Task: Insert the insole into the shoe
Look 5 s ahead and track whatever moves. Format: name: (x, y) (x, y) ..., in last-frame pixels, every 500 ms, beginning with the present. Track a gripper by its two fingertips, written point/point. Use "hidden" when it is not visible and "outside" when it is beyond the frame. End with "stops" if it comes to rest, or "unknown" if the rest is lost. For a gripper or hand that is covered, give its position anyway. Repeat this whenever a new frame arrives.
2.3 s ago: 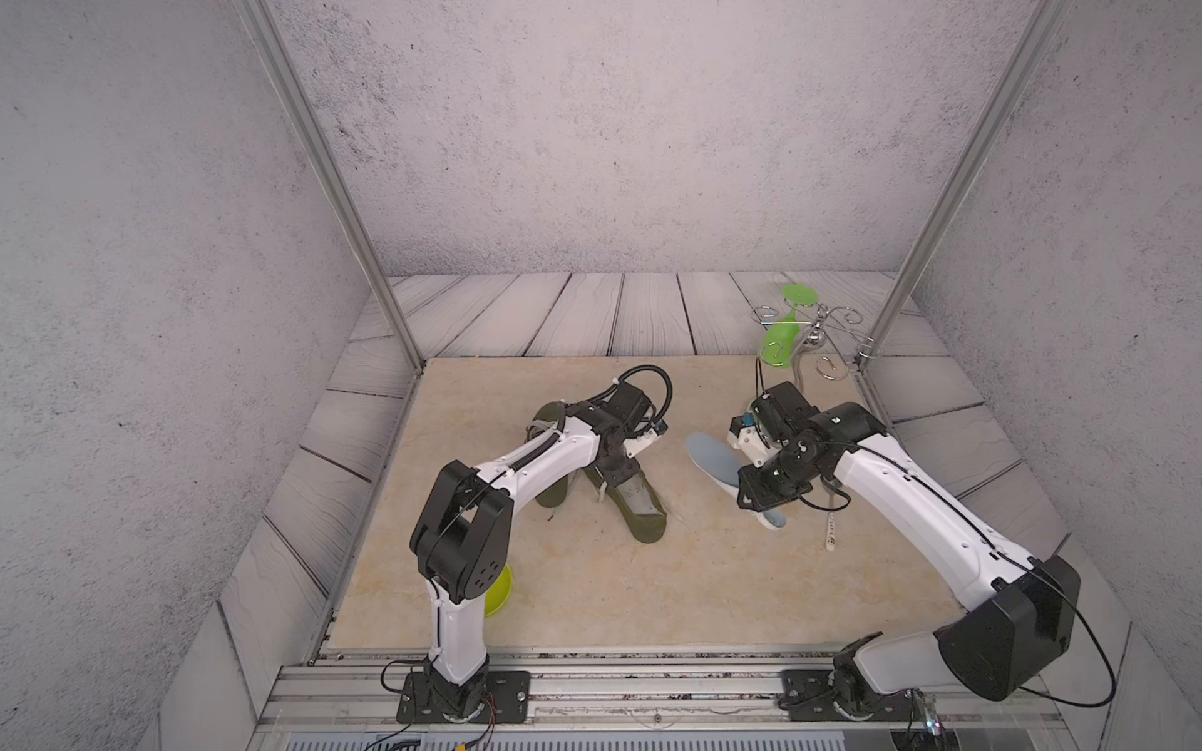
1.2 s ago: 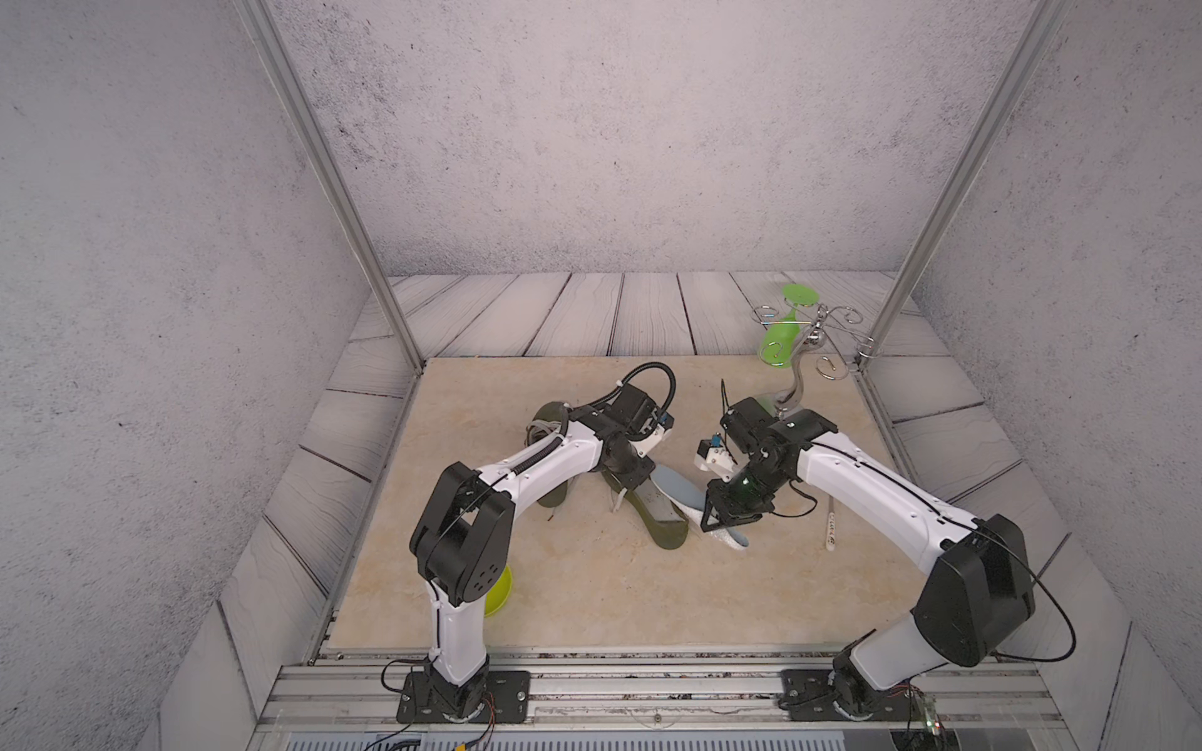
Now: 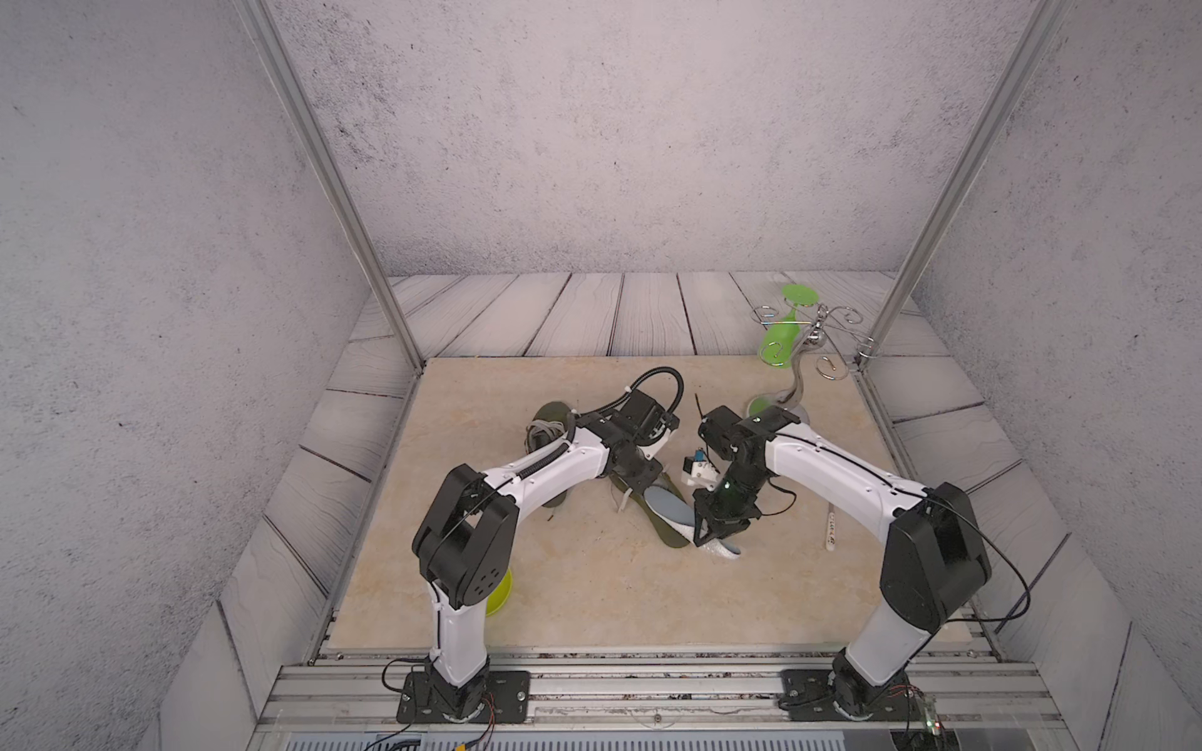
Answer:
light blue insole: (687, 518) (680, 503) (678, 495) (672, 492) (670, 492) (670, 490) (669, 487) (668, 484) (666, 482) stops
olive green laced shoe: (646, 499) (652, 499) (653, 495) (648, 489) (648, 486) (649, 486) (653, 485) (658, 484) (660, 482) stops
robot's left gripper: (644, 473)/(645, 473) (647, 477)/(647, 478) (652, 472)/(653, 472) (640, 458)/(650, 466) (595, 430)/(613, 432) (588, 447)/(614, 447) (598, 454)/(620, 450) (605, 451)/(625, 446) stops
robot's right gripper: (697, 544)/(708, 542) (692, 526)/(703, 524) (692, 516)/(702, 513) (688, 516)/(697, 513) (687, 510)/(696, 506) (690, 509)/(698, 505) (692, 508)/(699, 504) (687, 503)/(692, 500) (679, 494)/(683, 490) (674, 495)/(679, 491) (674, 485)/(678, 481)

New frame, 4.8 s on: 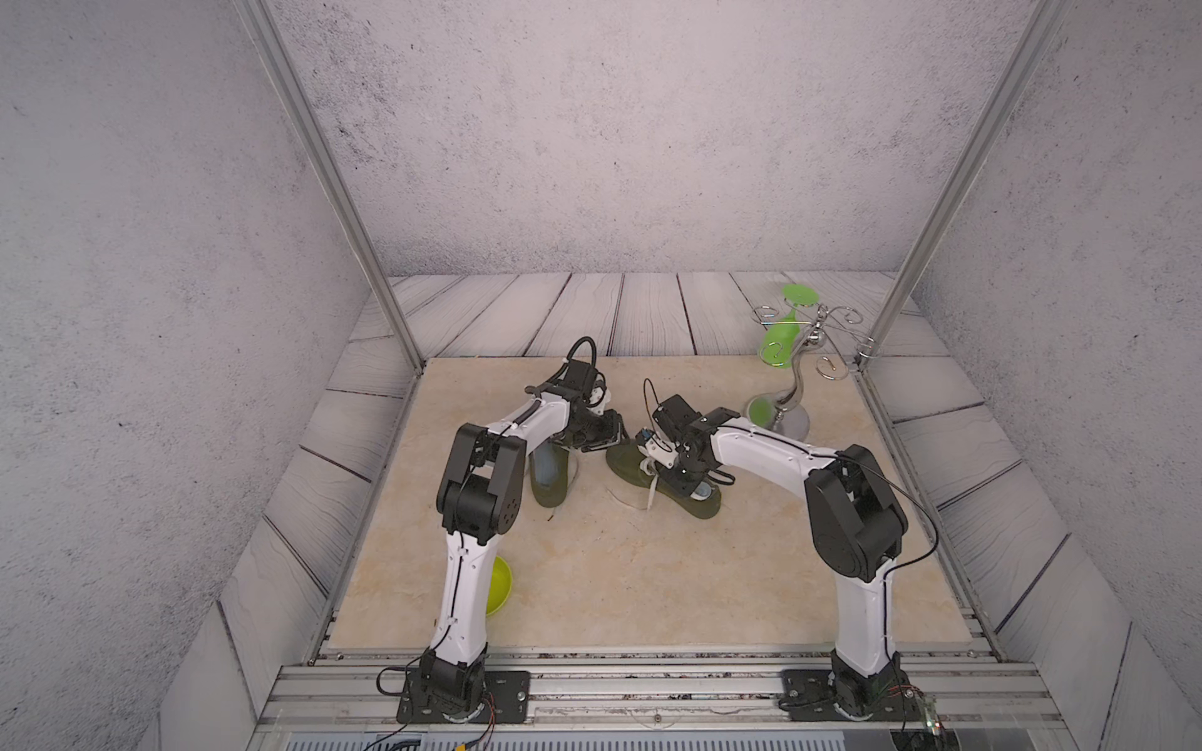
robot's left gripper: (611, 446)/(630, 442) (611, 445)/(630, 441) (610, 446)/(629, 442) (609, 449)/(628, 445) (609, 449)/(628, 445) (609, 449)/(628, 445) (610, 449)/(629, 445) (610, 449)/(629, 445) (610, 448)/(629, 444) (608, 445)/(627, 441) (600, 424)/(621, 419)
robot's right gripper: (675, 487)/(679, 483) (673, 489)/(679, 481) (672, 496)/(687, 479) (675, 497)/(696, 476) (680, 491)/(701, 471) (693, 518)/(704, 506) (695, 506)/(703, 496) (694, 510)/(702, 501) (697, 502)/(697, 502) (691, 489)/(691, 488) (689, 491)/(698, 480)

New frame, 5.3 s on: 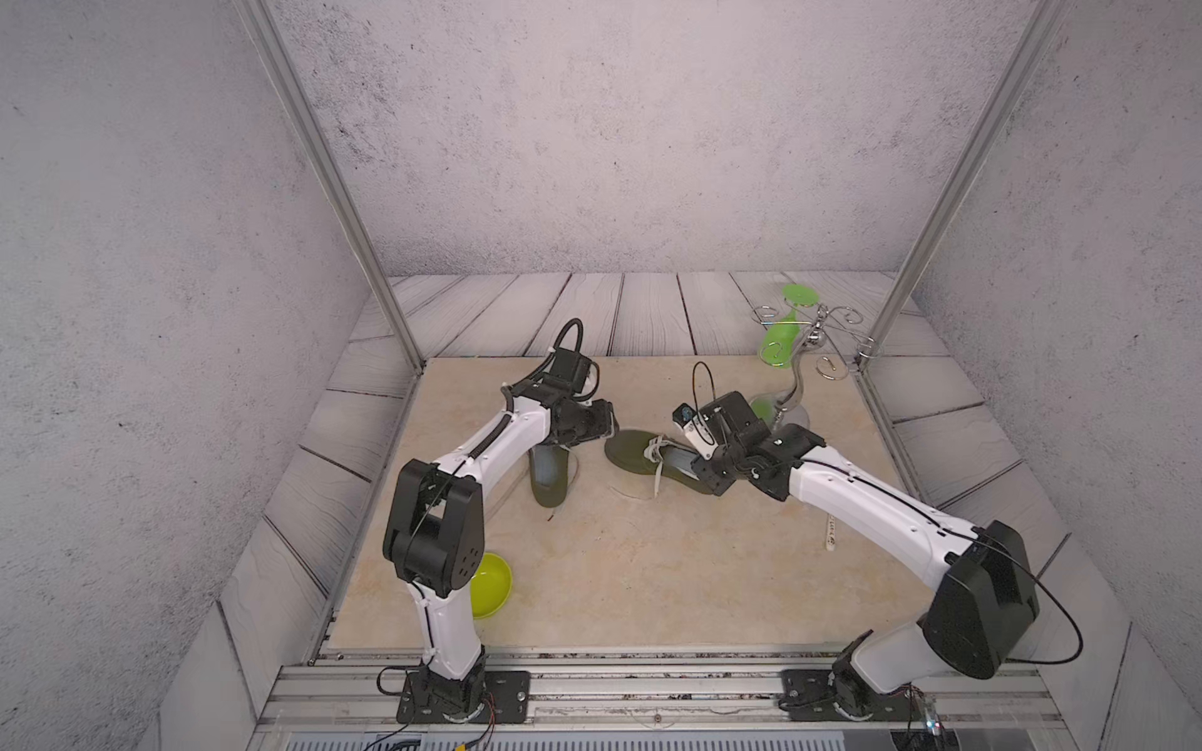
light blue insole: (667, 460) (670, 460) (670, 460) (670, 460) (670, 460) (667, 464) (659, 468) (654, 464) (652, 462) (648, 461) (637, 461)
olive green laced shoe: (663, 462) (666, 462) (667, 462) (667, 462) (667, 462) (663, 465) (656, 468) (652, 464) (650, 461) (646, 459) (635, 460)
robot's left gripper: (594, 435)/(619, 429) (641, 485)/(666, 473) (666, 482)/(685, 465) (666, 476)/(679, 462) (661, 467)/(667, 460) (662, 464)/(663, 463) (639, 462)/(640, 462) (649, 467)/(650, 466) stops
robot's right gripper: (699, 469)/(713, 455) (727, 461)/(745, 451) (733, 458)/(751, 449) (737, 456)/(755, 447) (735, 459)/(753, 450) (720, 473)/(736, 464) (696, 497)/(709, 486) (672, 507)/(683, 497) (674, 496)/(682, 488) (677, 488)/(678, 487) (669, 472)/(669, 472)

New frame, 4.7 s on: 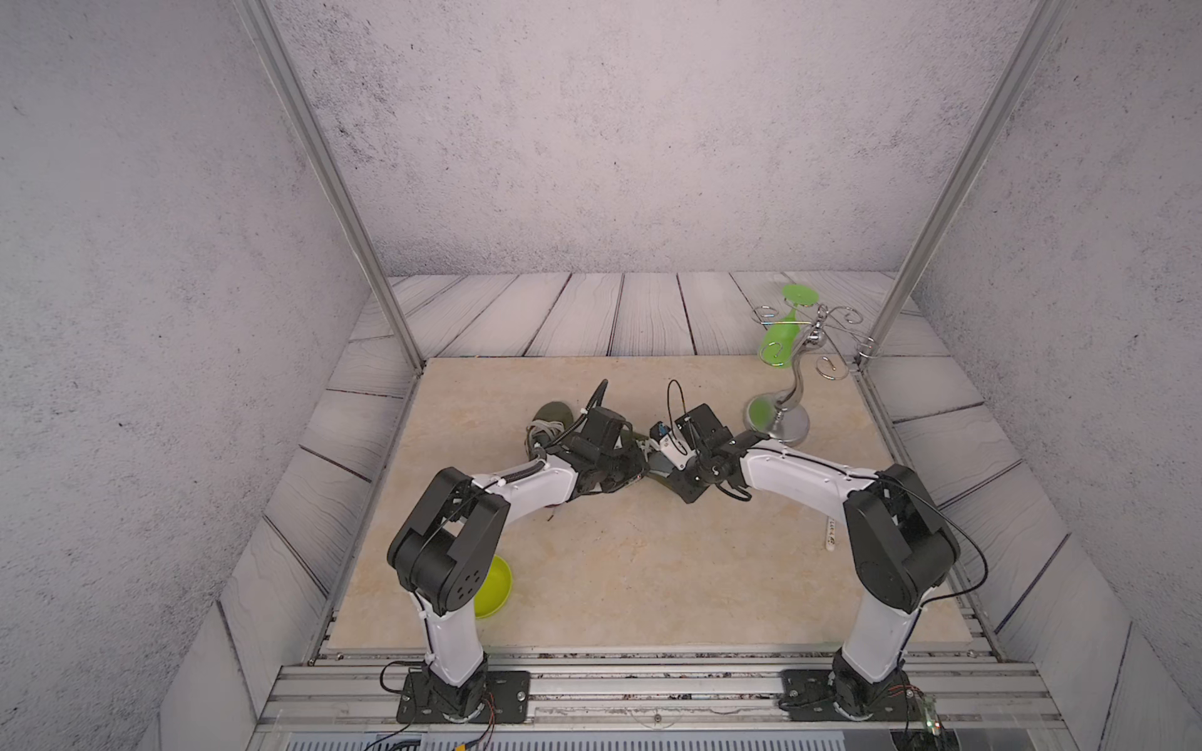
light blue insole: (646, 460) (631, 462) (625, 462) (667, 454) (668, 462) (670, 469) stops
olive green laced shoe: (644, 458) (629, 462) (624, 464) (665, 452) (667, 460) (669, 467) stops
robot's left gripper: (648, 468)/(649, 467) (644, 471)/(645, 471) (651, 468)/(652, 468) (656, 450)/(657, 450) (659, 459)/(660, 459) (658, 458)/(659, 457) (657, 458)/(657, 458) (648, 463)/(654, 461) (629, 447)/(644, 444) (613, 469)/(629, 465) (634, 497)/(650, 492)
robot's right gripper: (678, 481)/(678, 480) (667, 470)/(668, 470) (660, 454)/(660, 454) (679, 486)/(692, 478) (682, 498)/(702, 488) (683, 492)/(685, 491) (676, 499)/(681, 497) (679, 473)/(687, 470) (680, 469)/(691, 466) (694, 495)/(696, 494) (671, 505)/(673, 504)

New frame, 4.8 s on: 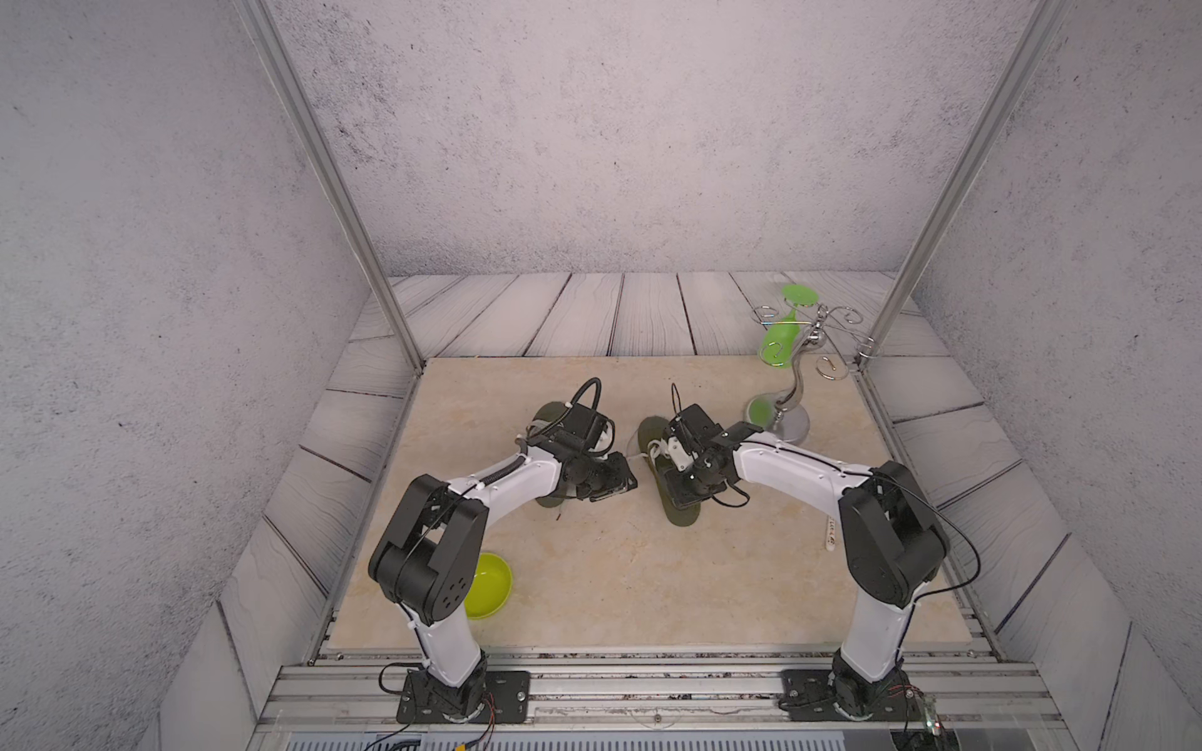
robot's left gripper: (620, 490)/(637, 484) (641, 506)/(656, 500) (641, 507)/(656, 501) (637, 510)/(652, 504) (668, 476)/(679, 475) (669, 495)/(669, 495) (684, 496)/(687, 497) (693, 499)/(696, 498) (697, 491)/(701, 490) (652, 469)/(659, 468) (627, 493)/(634, 492)
robot's right gripper: (677, 498)/(678, 498) (666, 507)/(667, 506) (661, 510)/(663, 509) (666, 505)/(668, 504) (722, 510)/(725, 509) (731, 510)/(734, 510) (734, 508)/(737, 507) (730, 508)/(732, 508) (723, 505)/(731, 505) (701, 486)/(718, 483) (692, 488)/(709, 480)

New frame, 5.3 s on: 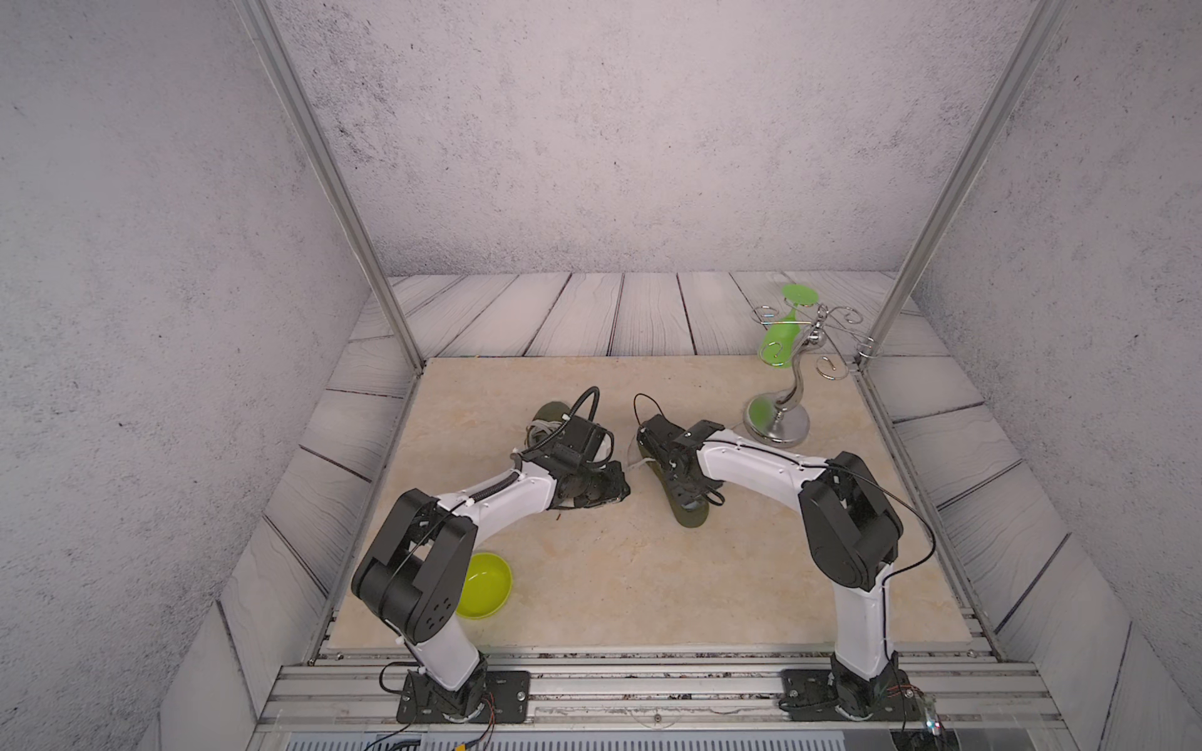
robot's right gripper: (692, 490)/(708, 481) (696, 486)/(711, 476) (701, 483)/(715, 472) (702, 485)/(715, 473) (710, 483)/(724, 470) (671, 512)/(687, 496) (670, 510)/(688, 496) (659, 511)/(676, 499) (660, 515)/(676, 504) (660, 511)/(676, 502) (663, 504)/(676, 497)

